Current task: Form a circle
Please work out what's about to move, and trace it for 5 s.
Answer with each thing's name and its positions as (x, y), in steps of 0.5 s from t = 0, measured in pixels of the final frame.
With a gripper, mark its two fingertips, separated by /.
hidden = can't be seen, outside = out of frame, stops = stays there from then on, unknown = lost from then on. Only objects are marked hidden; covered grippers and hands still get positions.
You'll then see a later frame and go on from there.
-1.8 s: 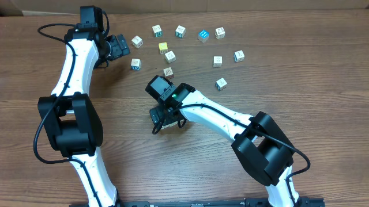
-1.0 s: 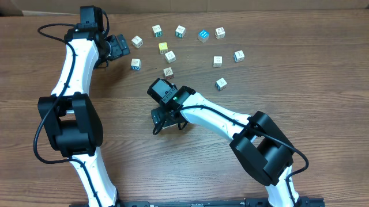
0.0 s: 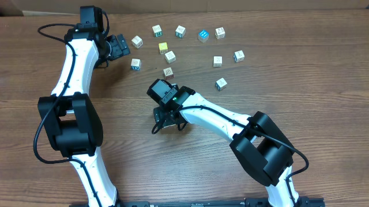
robot's right gripper: (163, 121)/(184, 115) (165, 117)/(188, 117) (165, 116)/(191, 118) (168, 99)/(194, 102) (191, 93)/(217, 98) (196, 93)/(222, 99) stops

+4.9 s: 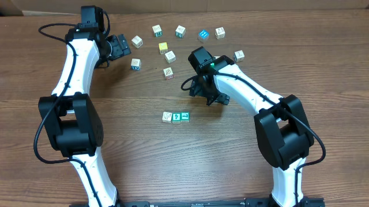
robot's right gripper: (198, 93)/(221, 99) (201, 94)/(218, 97) (207, 48)/(214, 49) (166, 85)/(166, 85) (147, 113)/(147, 113) (154, 113)/(154, 113) (160, 117)/(160, 117) (162, 119)/(162, 119) (159, 116)/(159, 116) (174, 92)/(175, 92) (222, 87)/(233, 89)

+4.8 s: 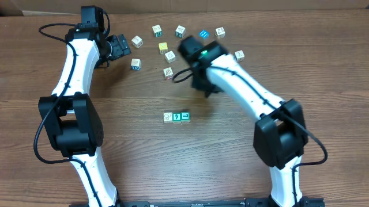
white block with blue side: hidden (221, 84) (221, 84) (221, 84) (221, 84) (219, 88) (216, 96) (213, 105) (202, 113) stops
robot's right gripper: (210, 87)/(216, 88) (230, 82)/(243, 85) (250, 42)/(265, 49) (221, 70)/(238, 75) (218, 81)/(228, 85) (220, 83)/(229, 86) (221, 85)/(226, 87) (214, 102)/(219, 103) (199, 113)/(205, 114) (195, 112)/(208, 113) (197, 111)/(205, 112)

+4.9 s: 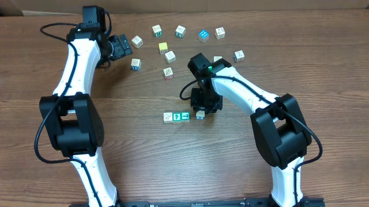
robot's right gripper: (197, 111)/(205, 112) (197, 111)/(204, 112) (196, 111)/(204, 112) (190, 110)/(209, 112) (187, 104)/(208, 107) (190, 101)/(211, 104) (189, 99)/(211, 102) (190, 97)/(212, 100) (191, 95)/(213, 98) (196, 93)/(217, 97) (210, 101)/(213, 101)

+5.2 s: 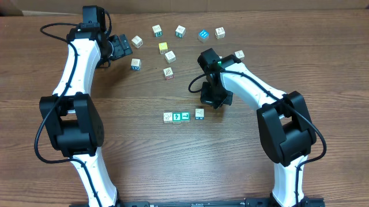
robot's right gripper: (213, 104)/(213, 104) (207, 110)/(207, 110) (205, 113)/(205, 113) (204, 114)/(205, 114) (202, 104)/(203, 104) (201, 103)/(201, 103) (200, 106)/(200, 106) stops

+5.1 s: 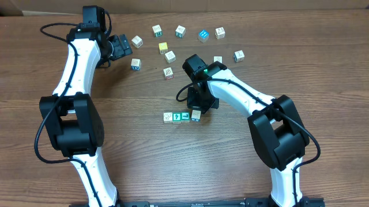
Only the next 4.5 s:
robot's right gripper: (198, 108)/(198, 108) (198, 108)/(198, 108) (198, 103)/(199, 103) (204, 104)/(205, 104) (207, 107)/(208, 107) (208, 108)/(208, 108) stops

